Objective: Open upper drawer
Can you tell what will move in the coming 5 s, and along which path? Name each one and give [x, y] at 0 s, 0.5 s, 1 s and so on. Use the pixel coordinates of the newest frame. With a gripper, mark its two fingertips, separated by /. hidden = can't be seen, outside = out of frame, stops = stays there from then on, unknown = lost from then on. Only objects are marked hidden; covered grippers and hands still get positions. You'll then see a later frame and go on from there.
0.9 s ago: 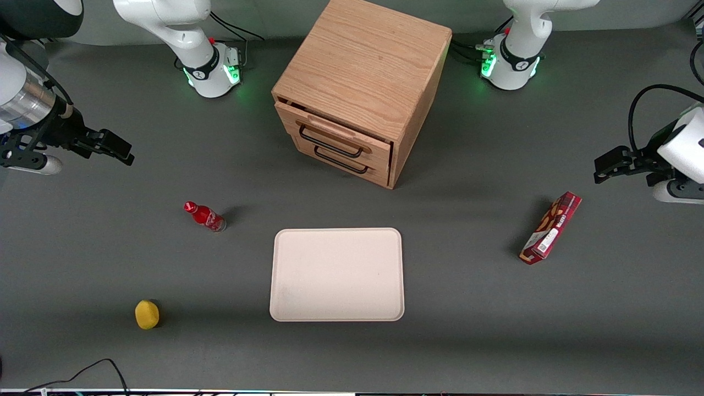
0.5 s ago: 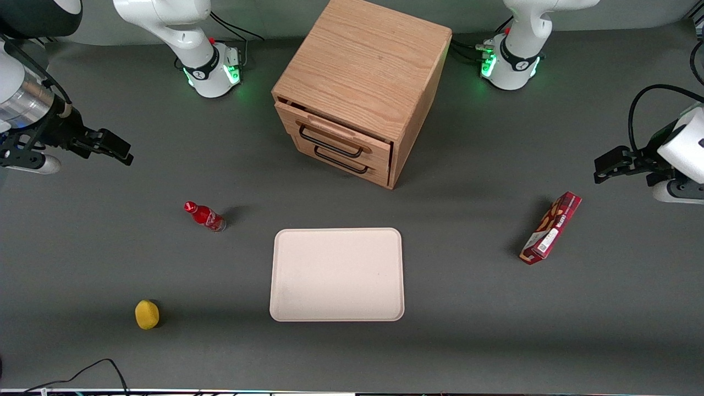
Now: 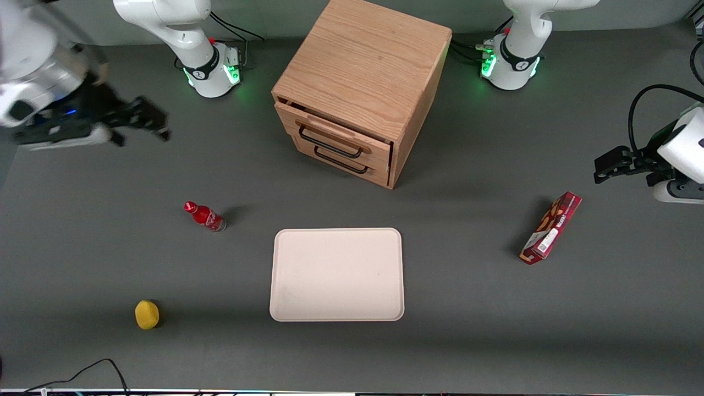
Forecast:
wooden upper drawer with black handle: [353, 99] [353, 99] [353, 99] [353, 99] [351, 104] [346, 113] [334, 138] [326, 154] [320, 163] [315, 171] [315, 173]
gripper: [127, 143]/[169, 138] [254, 144]/[280, 114] [296, 167]/[316, 137] [312, 171]/[332, 142] [314, 172]/[333, 144] [308, 184]/[328, 157] [287, 214]/[309, 188] [272, 229]/[294, 202] [263, 248]/[284, 220] [242, 250]/[266, 218] [144, 187]/[189, 164]

